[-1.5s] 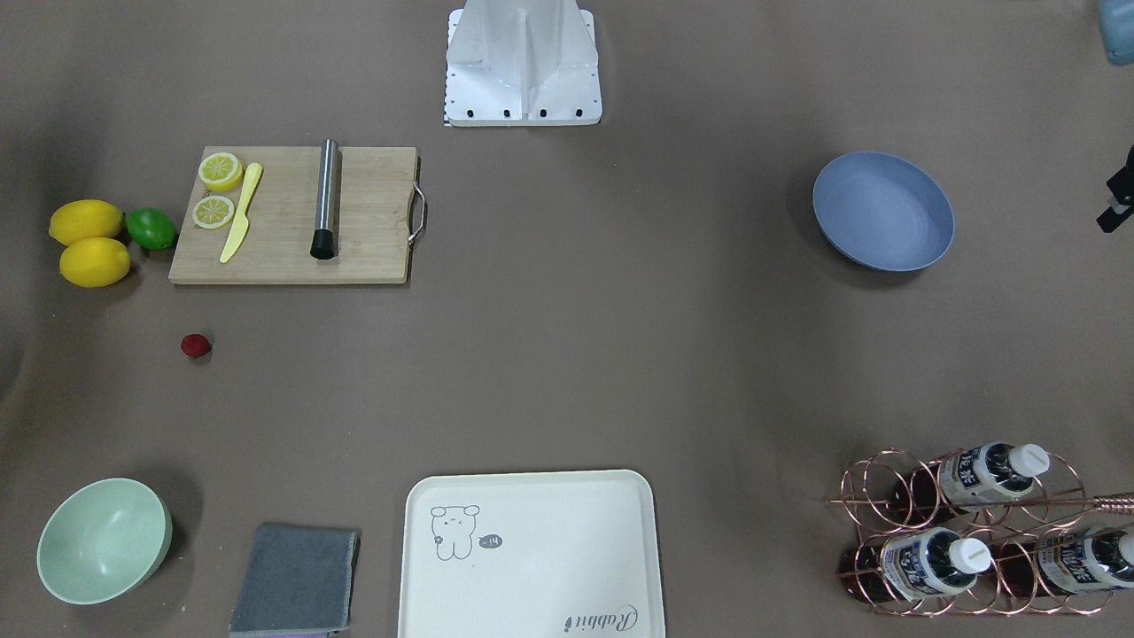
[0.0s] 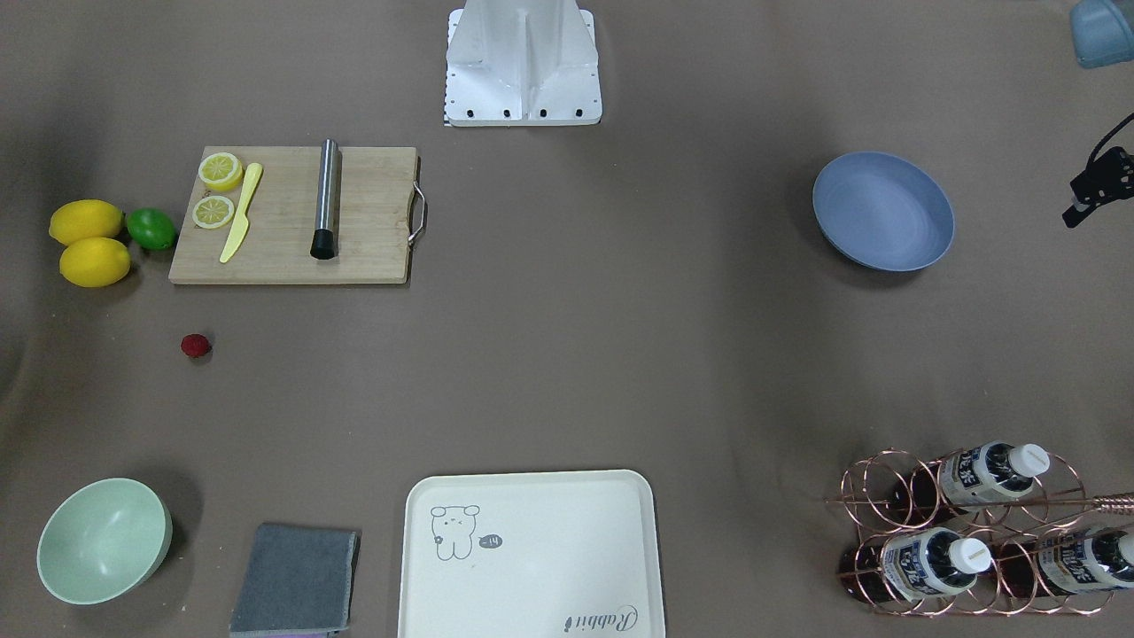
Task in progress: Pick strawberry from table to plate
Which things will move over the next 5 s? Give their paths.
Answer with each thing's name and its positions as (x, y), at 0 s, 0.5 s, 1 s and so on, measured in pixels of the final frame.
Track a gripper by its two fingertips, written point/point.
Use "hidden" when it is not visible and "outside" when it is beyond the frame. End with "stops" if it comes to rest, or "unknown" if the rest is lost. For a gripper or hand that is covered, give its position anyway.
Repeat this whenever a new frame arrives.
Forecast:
robot's left gripper: outside/(1070, 224) outside/(1070, 223) (1129, 231)/(1061, 224) (1097, 234)/(1032, 226) (1043, 238)/(982, 233) (1000, 260)/(945, 254) (984, 262)/(937, 254) (980, 250)/(935, 239) (973, 240)/(934, 229) (960, 231)/(938, 225) (942, 224)/(938, 223)

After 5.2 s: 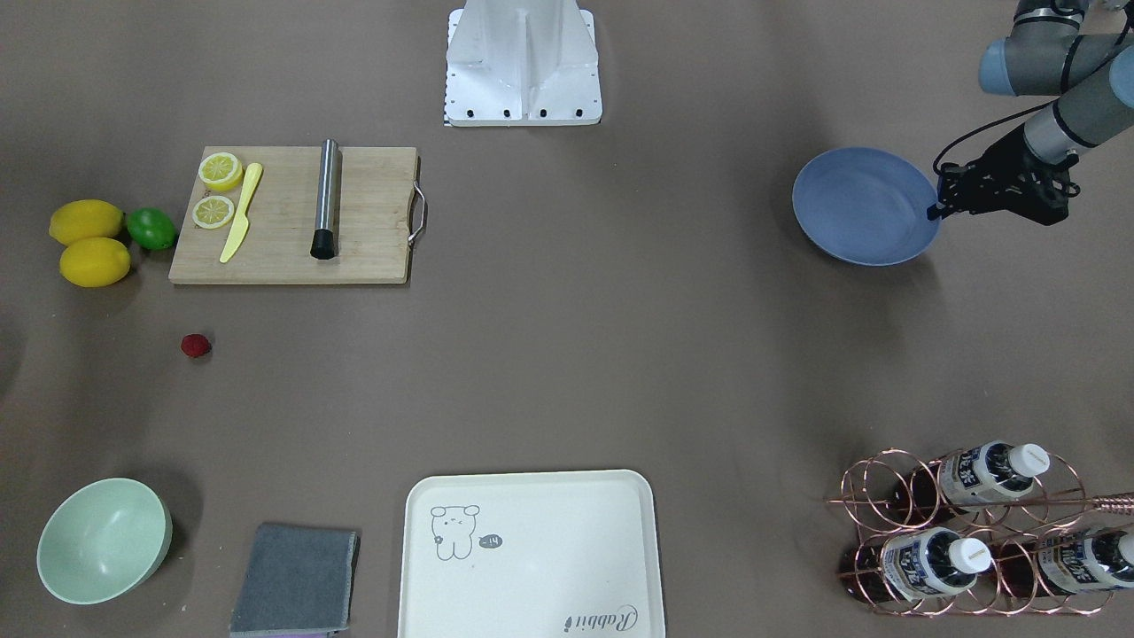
blue plate: (866, 206) (785, 234) (704, 263) (638, 279) (587, 280) (559, 282) (551, 285) stops
red strawberry: (195, 346) (195, 346) (195, 346) (195, 346) (195, 346) (198, 346) (203, 346) (365, 298) (496, 277) (541, 276) (544, 282)
robot's left gripper: (932, 219)/(930, 218) (885, 241)/(883, 240) (781, 268)/(779, 268) (680, 272)/(677, 272) (645, 274)/(642, 274) (633, 271)/(630, 271) (627, 267)/(609, 266) (706, 281)/(654, 279) (821, 304)/(768, 297) (845, 303)/(790, 296) (860, 300)/(806, 293)
robot's right gripper: outside (86, 274)/(7, 290) (176, 328)/(104, 342) (206, 339)/(139, 351) (215, 338)/(154, 349) (217, 338)/(171, 347) (225, 342)/(202, 347) (371, 305)/(348, 308) (535, 266)/(513, 267) (559, 284)/(532, 285) (551, 284)/(488, 286)

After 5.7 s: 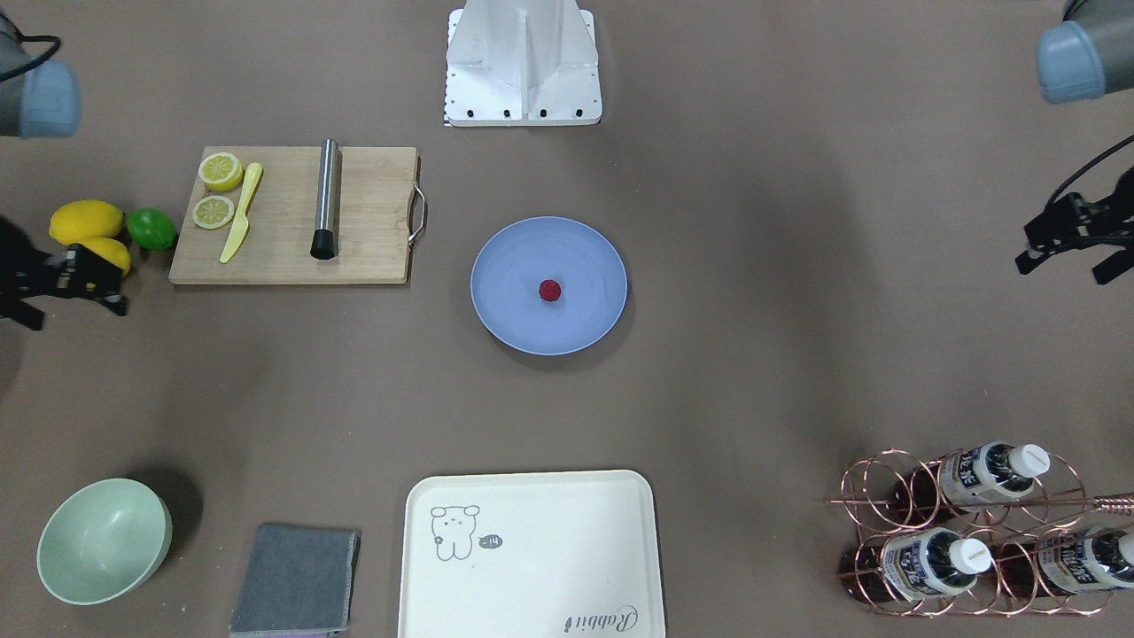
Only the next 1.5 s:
robot's left gripper: (1088, 279)/(1017, 269) outside outside outside
robot's right gripper: (127, 310)/(49, 323) outside outside outside

